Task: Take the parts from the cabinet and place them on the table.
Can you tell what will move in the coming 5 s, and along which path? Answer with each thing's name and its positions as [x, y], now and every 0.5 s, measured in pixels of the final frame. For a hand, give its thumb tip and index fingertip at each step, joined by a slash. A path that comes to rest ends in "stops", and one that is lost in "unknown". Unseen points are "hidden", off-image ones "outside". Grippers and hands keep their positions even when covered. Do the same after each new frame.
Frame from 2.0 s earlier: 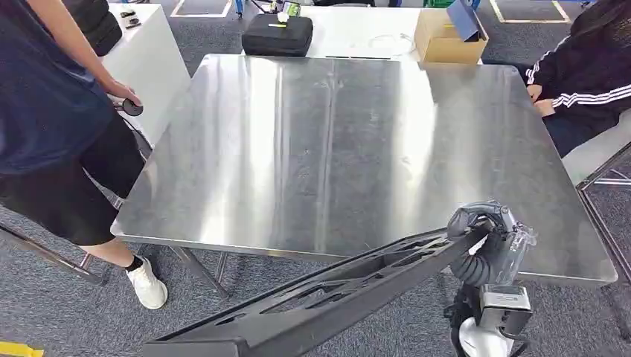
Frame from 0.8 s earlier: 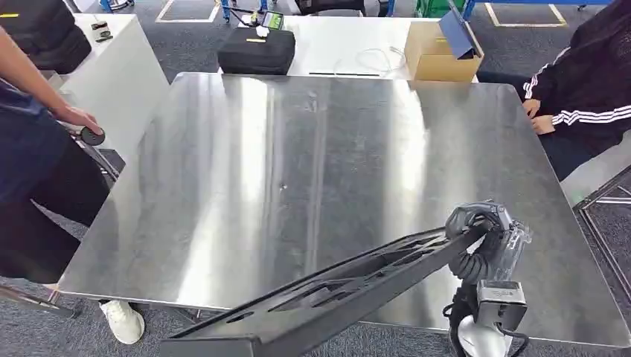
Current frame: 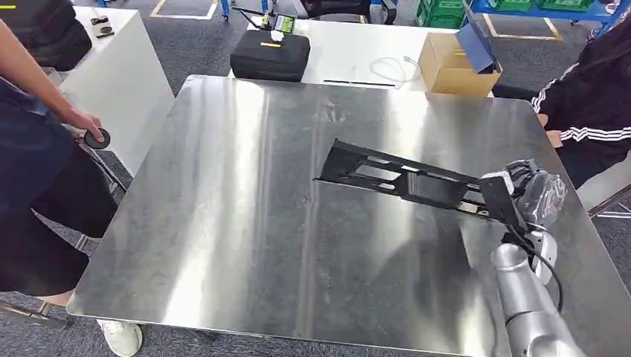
long black slotted panel: [418, 183] [453, 169] [462, 168] [453, 169] [446, 166] [440, 165] [432, 166] [430, 166] [430, 166] [424, 161] [420, 154]
right robot hand: [506, 197]/[509, 174] [538, 190]/[545, 169] [548, 187]/[569, 157] [538, 187]/[563, 149] [528, 188]/[552, 148] [521, 187]/[549, 142] [514, 172]/[552, 112] [551, 159]/[537, 103] [525, 231]/[465, 140] [512, 251]/[441, 148] [510, 252]/[434, 147]
seated person's hand, image left: [544, 124]/[539, 123] [547, 125]/[542, 124] [548, 125]/[542, 124] [547, 124]/[541, 123] [539, 111]/[533, 112] [527, 88]/[520, 93] [521, 66]/[513, 69] [510, 49]/[500, 47] [509, 55]/[498, 52] [526, 93]/[517, 90] [543, 127]/[537, 125]

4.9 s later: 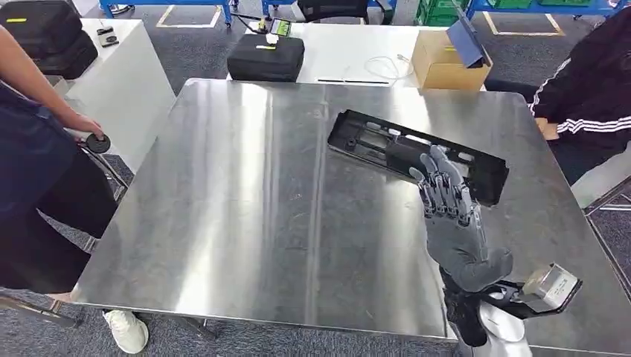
long black slotted panel: [418, 157] [428, 145] [427, 121] [424, 102] [427, 85] [421, 72] [415, 59] [409, 45] [404, 33] [398, 21] [391, 8]
right robot hand: [509, 253]/[435, 147] [513, 247]/[433, 146] [503, 252]/[433, 149] [496, 251]/[429, 150] [467, 265]/[420, 189] [408, 306]/[402, 281] outside outside outside outside outside
standing person's hand, image right: [98, 135]/[104, 138] [118, 117]/[125, 121] [128, 95]/[135, 100] [140, 78]/[146, 83] [156, 60]/[162, 64] [166, 49]/[172, 53] [172, 38]/[178, 42] [178, 27]/[184, 31] [184, 17]/[190, 21] [190, 7]/[196, 11] outside
standing person's hand, image left: outside outside outside outside outside [73, 144]/[71, 154] [82, 127]/[78, 136] [91, 109]/[85, 117] [107, 91]/[101, 99] [123, 72]/[118, 80] [132, 53]/[128, 61]
seated person's hand, image left: [542, 128]/[536, 126] [544, 123]/[539, 122] [542, 104]/[538, 103] [537, 92]/[532, 91] [537, 80]/[533, 79] [529, 72]/[525, 71] [521, 64]/[517, 63] [512, 55]/[508, 54] [503, 47]/[499, 46] [494, 38]/[490, 37] [486, 25]/[482, 24]
seated person's hand, image right: [544, 127]/[542, 133] [545, 124]/[544, 130] [543, 105]/[542, 111] [537, 93]/[537, 98] [537, 82]/[537, 87] [530, 73]/[530, 79] [522, 65]/[522, 70] [513, 56]/[513, 61] [504, 48]/[503, 53] [495, 39]/[494, 44] [486, 26]/[485, 31]

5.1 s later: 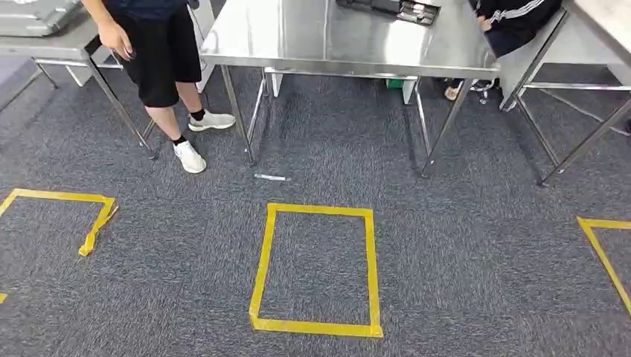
long black slotted panel: [387, 6] [373, 3] [320, 2] [250, 2] [175, 4] [113, 19] [51, 35] [14, 44] hidden hidden hidden
standing person's hand, image right: outside outside [104, 2]/[111, 5] [37, 17]/[45, 23] outside outside outside outside outside outside outside
standing person's hand, image left: [132, 51]/[128, 59] [107, 45]/[104, 54] [48, 66]/[46, 75] outside outside outside outside outside outside outside outside
seated person's hand, image left: [482, 22]/[478, 21] [453, 4]/[448, 3] outside outside outside outside outside [67, 32]/[62, 32] [19, 40]/[13, 39] outside outside
seated person's hand, image right: [482, 24]/[481, 29] [454, 12]/[453, 17] [395, 2]/[395, 7] [340, 1]/[341, 5] outside outside outside [70, 27]/[70, 36] [22, 35]/[24, 43] outside outside

